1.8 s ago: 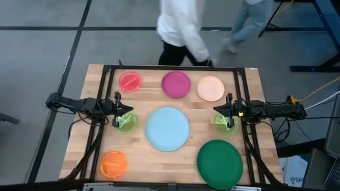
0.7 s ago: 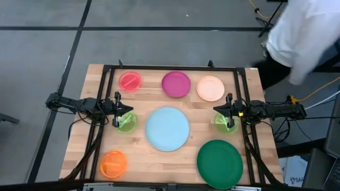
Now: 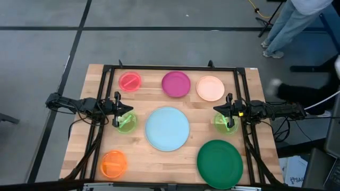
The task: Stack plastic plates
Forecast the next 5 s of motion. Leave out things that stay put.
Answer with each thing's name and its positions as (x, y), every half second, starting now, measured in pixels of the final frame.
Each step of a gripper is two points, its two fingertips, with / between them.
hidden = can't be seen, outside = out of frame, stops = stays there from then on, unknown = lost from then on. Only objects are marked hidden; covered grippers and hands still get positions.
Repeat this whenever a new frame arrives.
robot's left gripper: (133, 108)/(133, 109) (129, 102)/(129, 103) (137, 105)/(137, 105) (155, 116)/(155, 116) (176, 125)/(176, 125) (189, 137)/(189, 138) (198, 141)/(199, 147) (200, 144)/(203, 149) (200, 143)/(202, 148) (199, 148)/(202, 152) (198, 149)/(200, 153)
robot's right gripper: (214, 108)/(214, 108) (213, 108)/(213, 108) (211, 109)/(211, 109) (211, 108)/(211, 108) (208, 111)/(208, 110) (209, 118)/(209, 118) (213, 127)/(212, 127) (215, 130)/(215, 130) stops

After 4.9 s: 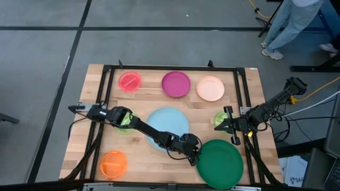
dark green plate: (220, 164) (215, 166) (210, 169) (205, 171) (205, 168) (202, 167) (198, 165) (196, 161) (186, 152) (176, 137) (170, 131)
robot's left gripper: (199, 149)/(201, 153) (198, 149)/(199, 151) (200, 149)/(200, 149) (200, 147)/(200, 147) (199, 144)/(199, 144) (198, 142)/(198, 142) (196, 140)/(196, 140) (193, 138)/(193, 138) (180, 129)/(180, 129) (164, 113)/(164, 113) (158, 109)/(158, 109)

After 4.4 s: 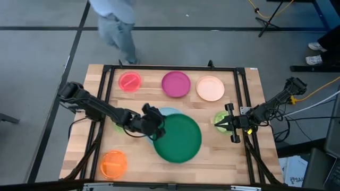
dark green plate: (177, 138) (171, 132) (167, 127) stops
robot's left gripper: (166, 116)/(166, 116) (159, 109)/(159, 109) (155, 110)/(155, 110) (154, 110)/(155, 111) (163, 110)/(165, 113) (166, 120)/(167, 123) (163, 126)/(164, 130) (164, 122)/(165, 125) stops
robot's right gripper: (215, 126)/(215, 125) (215, 126)/(215, 125) (215, 126)/(215, 126) (215, 126)/(215, 126) (211, 118)/(211, 118) (202, 107)/(204, 103) (198, 98)/(201, 93) (191, 96)/(192, 91) (182, 98)/(183, 93) stops

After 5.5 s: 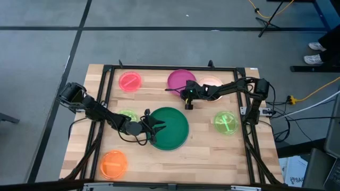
magenta plate: (182, 83) (182, 83) (176, 85) (172, 102) (168, 120) stops
robot's right gripper: (181, 95)/(181, 95) (181, 95)/(181, 95) (177, 99)/(177, 99) (174, 119)/(174, 119) (176, 133)/(176, 133) (177, 136)/(177, 136) (176, 135)/(175, 132) (183, 127)/(181, 121) (193, 104)/(194, 98) (199, 96)/(202, 92) (198, 97)/(201, 93)

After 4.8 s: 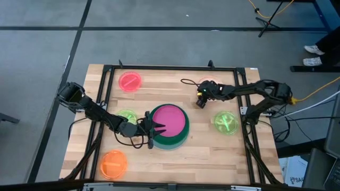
pale pink plate: (210, 89) (209, 88) (205, 86) (194, 88) (181, 100) (173, 117) stops
robot's right gripper: (198, 96)/(201, 92) (198, 97)/(200, 94) (198, 95)/(198, 95) (192, 99)/(192, 99) (183, 114)/(183, 114) (180, 130)/(180, 130) (177, 134)/(177, 134) (177, 134)/(176, 131) (183, 133)/(181, 127) (204, 129)/(205, 123) (215, 129)/(218, 124)

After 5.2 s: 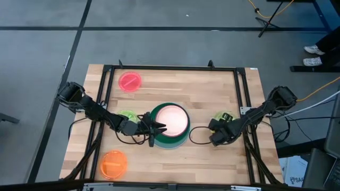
translucent lime green plate: (226, 123) (223, 119) (215, 117) (200, 118) (184, 119) (174, 119) stops
robot's left gripper: (166, 126)/(167, 129) (166, 126)/(167, 129) (166, 126)/(167, 129) (166, 126)/(167, 129) (166, 126)/(167, 129) (167, 127)/(167, 130) (166, 128)/(167, 131) (166, 127)/(167, 131) (168, 129)/(168, 132) (170, 128)/(170, 136) (152, 130)/(153, 137)
robot's right gripper: (214, 130)/(217, 125) (215, 128)/(216, 127) (212, 127)/(212, 127) (204, 127)/(204, 127) (187, 131)/(187, 131) (178, 129)/(178, 129) (177, 129)/(177, 127) (179, 132)/(178, 125) (187, 141)/(186, 134) (193, 144)/(192, 137) (194, 146)/(194, 139)

